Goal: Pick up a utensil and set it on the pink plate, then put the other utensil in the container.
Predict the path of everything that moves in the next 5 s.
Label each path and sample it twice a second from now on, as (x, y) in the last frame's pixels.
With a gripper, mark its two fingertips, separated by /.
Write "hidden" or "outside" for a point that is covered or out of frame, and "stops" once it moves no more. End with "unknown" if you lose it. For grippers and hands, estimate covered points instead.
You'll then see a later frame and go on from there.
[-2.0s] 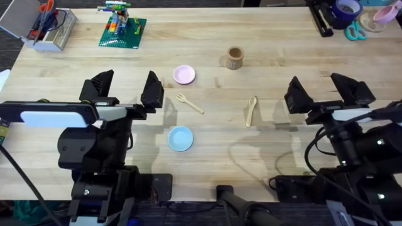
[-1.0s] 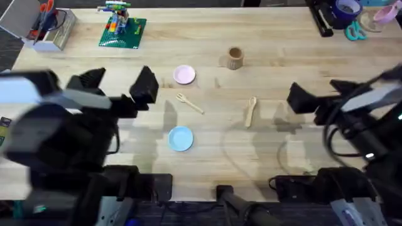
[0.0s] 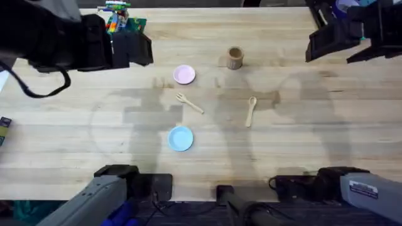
robot's left gripper: (98, 65)/(140, 60) (100, 66)/(141, 61) (79, 70)/(121, 58) (105, 76)/(141, 57) (140, 87)/(178, 67) (174, 99)/(204, 79) (180, 94)/(206, 76) (176, 107)/(199, 91) (175, 111)/(197, 96) (181, 109)/(194, 100) (187, 105)/(187, 105)
robot's right gripper: (310, 56)/(348, 58) (304, 53)/(339, 56) (258, 53)/(289, 46) (251, 58)/(283, 48) (258, 56)/(291, 45) stops

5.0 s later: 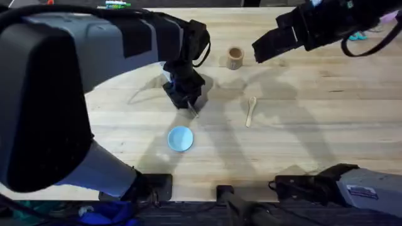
wooden fork: (189, 104) (187, 107) (184, 107) (180, 91) (172, 70) (174, 66) (179, 65) (182, 66) (182, 69) (183, 72) (182, 75)
robot's left gripper: (187, 105)/(187, 105) (185, 109)/(185, 109) (184, 107)/(184, 107) (180, 96)/(180, 96) (168, 67)/(168, 67) (173, 66)/(173, 66) (176, 62)/(176, 62) (182, 69)/(182, 69) (182, 70)/(182, 70) (181, 72)/(183, 71) (175, 74)/(189, 69)

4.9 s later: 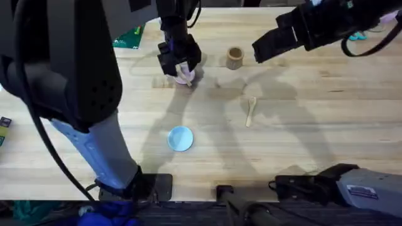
robot's left gripper: (177, 73)/(188, 69) (164, 79)/(184, 71) (155, 58)/(183, 49) (143, 42)/(176, 35) (123, 31)/(164, 22) (106, 57)/(153, 52) (101, 58)/(149, 55) (110, 56)/(155, 55) (118, 49)/(161, 56) (120, 43)/(163, 52) (120, 44)/(163, 52)
robot's right gripper: (259, 56)/(293, 44) (260, 57)/(294, 45) (261, 59)/(294, 46) (261, 59)/(294, 45) (261, 60)/(294, 45) (272, 62)/(307, 46) (276, 68)/(318, 73) (259, 81)/(296, 90) (250, 93)/(281, 102) (244, 100)/(271, 111) (239, 103)/(266, 112)

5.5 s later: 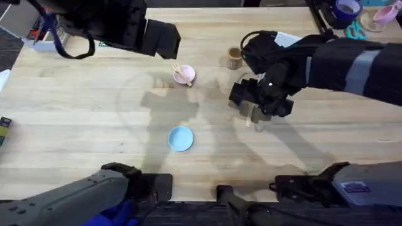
wooden spoon: (251, 111) (251, 111) (250, 110) (249, 109) (254, 91) (284, 67) (293, 42) (299, 23) (286, 19) (285, 20) (270, 19)
robot's left gripper: (120, 43)/(163, 52) (120, 43)/(163, 52) (120, 44)/(163, 52) (122, 37)/(164, 46) (141, 13)/(175, 35) (161, 13)/(178, 35) (183, 26)/(189, 48) (194, 28)/(198, 49) (197, 30)/(200, 50) stops
robot's right gripper: (240, 103)/(265, 112) (240, 104)/(260, 111) (248, 106)/(251, 107) (250, 106)/(250, 106) (255, 89)/(255, 89) (284, 64)/(284, 64) (294, 27)/(294, 27) (299, 17)/(299, 17) (285, 14)/(285, 14) (288, 20)/(288, 20) (270, 19)/(270, 18)

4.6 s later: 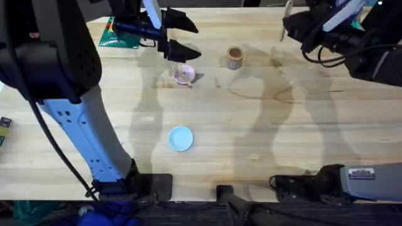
wooden spoon: (285, 20) (266, 19) (245, 30) (239, 36) (234, 43) (233, 47) (233, 51) (232, 55) stops
robot's left gripper: (198, 31)/(200, 51) (198, 31)/(200, 51) (198, 31)/(200, 51) (198, 31)/(200, 51) (198, 31)/(200, 51) (198, 31)/(200, 51) (198, 31)/(200, 51) (198, 31)/(200, 51) (198, 31)/(201, 50) (173, 18)/(188, 31) (127, 6)/(161, 19)
robot's right gripper: (286, 17)/(286, 17) (268, 17)/(268, 17) (247, 26)/(247, 26) (240, 32)/(240, 32) (235, 40)/(235, 39) (235, 42)/(235, 42) (233, 53)/(235, 36) (232, 56)/(236, 33) (237, 47)/(241, 25) (246, 27)/(251, 8) (264, 30)/(282, 16)

